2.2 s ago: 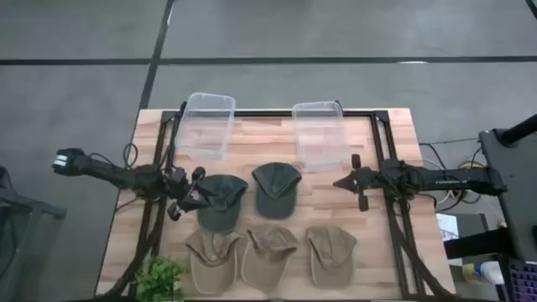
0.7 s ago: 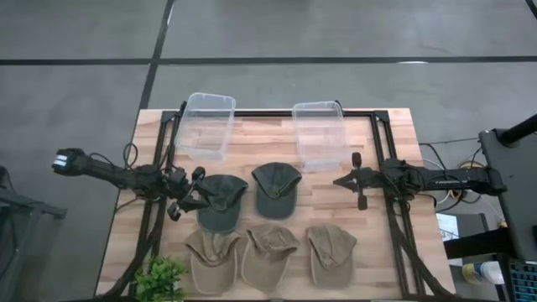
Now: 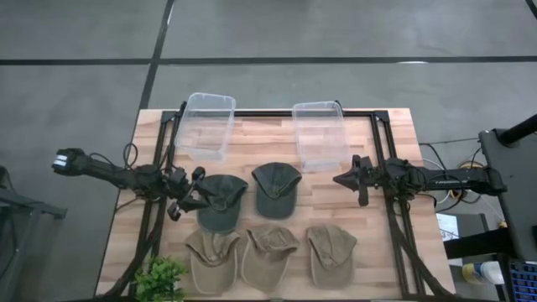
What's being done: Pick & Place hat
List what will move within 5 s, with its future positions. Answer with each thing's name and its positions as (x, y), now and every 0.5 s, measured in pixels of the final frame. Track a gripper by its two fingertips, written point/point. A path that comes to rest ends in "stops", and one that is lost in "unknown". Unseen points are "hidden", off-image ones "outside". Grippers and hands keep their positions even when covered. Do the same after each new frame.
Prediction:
robot's right gripper: (333, 180)/(333, 180) (333, 190)/(333, 190) (341, 213)/(340, 212) (344, 224)/(344, 225) (350, 240)/(354, 237) (348, 263)/(353, 259) (352, 265)/(359, 261) (352, 262)/(359, 259) (350, 262)/(356, 260) (350, 259)/(350, 258) (354, 254)/(354, 254)

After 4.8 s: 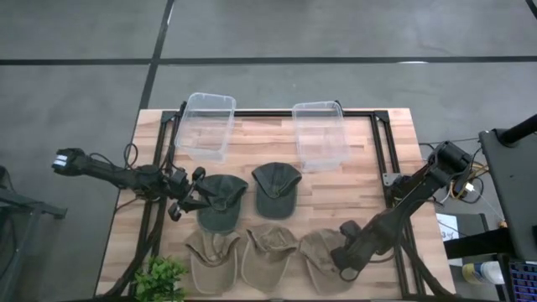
brown baseball cap: (327, 260) (327, 238) (326, 215) (329, 179) (336, 134) (334, 115) (325, 113) (318, 121) (314, 134) (314, 139) (314, 139)
robot's right gripper: (350, 259)/(351, 259) (354, 243)/(354, 243) (353, 222)/(353, 222) (354, 182)/(354, 182) (360, 140)/(360, 140) (361, 121)/(361, 121) (346, 118)/(347, 118) (337, 124)/(338, 124) (331, 131)/(332, 131) (326, 130)/(335, 127) (319, 146)/(327, 142)

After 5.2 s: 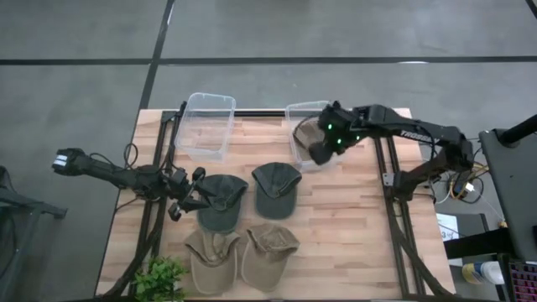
brown baseball cap: (268, 256) (268, 256) (268, 256) (268, 256) (268, 256) (268, 256) (267, 260) (268, 260) (277, 239) (289, 207) (303, 141)
robot's right gripper: (315, 159)/(323, 155) (305, 196)/(312, 190) (306, 230)/(313, 222) (300, 255)/(308, 248) (287, 266)/(295, 261) (283, 263)/(290, 259) (287, 261)/(287, 261) (287, 261)/(288, 261) (296, 239)/(296, 239) (315, 209)/(315, 208) (326, 148)/(326, 148)

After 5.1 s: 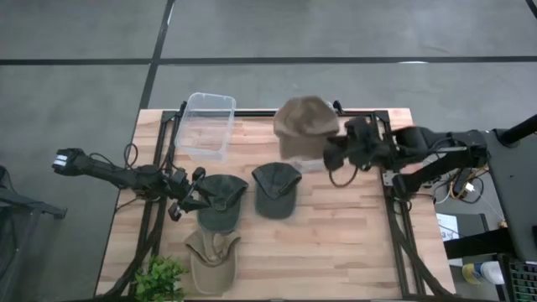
robot's right gripper: (329, 137)/(330, 137) (334, 118)/(334, 118) (331, 122)/(331, 122) (327, 132)/(327, 131) (326, 134)/(331, 132) (322, 131)/(329, 129) (311, 147)/(317, 143) (302, 167)/(307, 161) (297, 179)/(301, 170) (292, 190)/(294, 181) (288, 192)/(289, 185)

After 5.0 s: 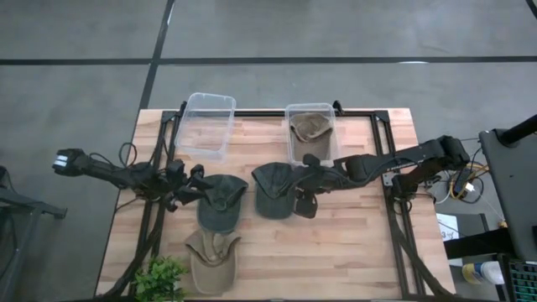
dark green baseball cap: (221, 202) (221, 202) (221, 202) (221, 202) (221, 202) (221, 202) (227, 202) (231, 197) (222, 174) (210, 146) (199, 121)
robot's left gripper: (214, 189)/(208, 197) (220, 188)/(216, 192) (212, 184)/(216, 188) (196, 202)/(203, 205) (194, 207)/(202, 210) (197, 209)/(204, 212) (207, 207)/(208, 207) (212, 202)/(212, 202) (205, 188)/(205, 188) (188, 156)/(189, 156) (179, 135)/(179, 136)

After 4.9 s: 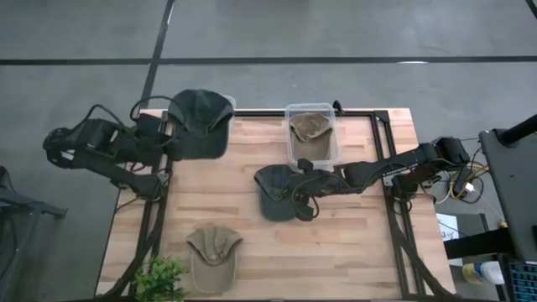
dark green baseball cap: (201, 123) (192, 109) (197, 105) (202, 109) (206, 118) (208, 126) (207, 132) stops
robot's left gripper: (180, 139)/(181, 139) (172, 124)/(173, 124) (180, 113)/(180, 113) (186, 114)/(186, 114) (192, 119)/(192, 119) (195, 128)/(195, 128) (196, 129)/(201, 131) (192, 118)/(200, 122) (199, 112)/(208, 116) (206, 107)/(213, 112) (206, 107)/(214, 112)
robot's right gripper: (282, 194)/(282, 190) (280, 193)/(280, 190) (280, 193)/(280, 189) (280, 193)/(280, 190) (280, 193)/(280, 190) (280, 193)/(281, 190) (281, 193)/(281, 190) (284, 199)/(284, 195) (302, 202)/(304, 198) stops

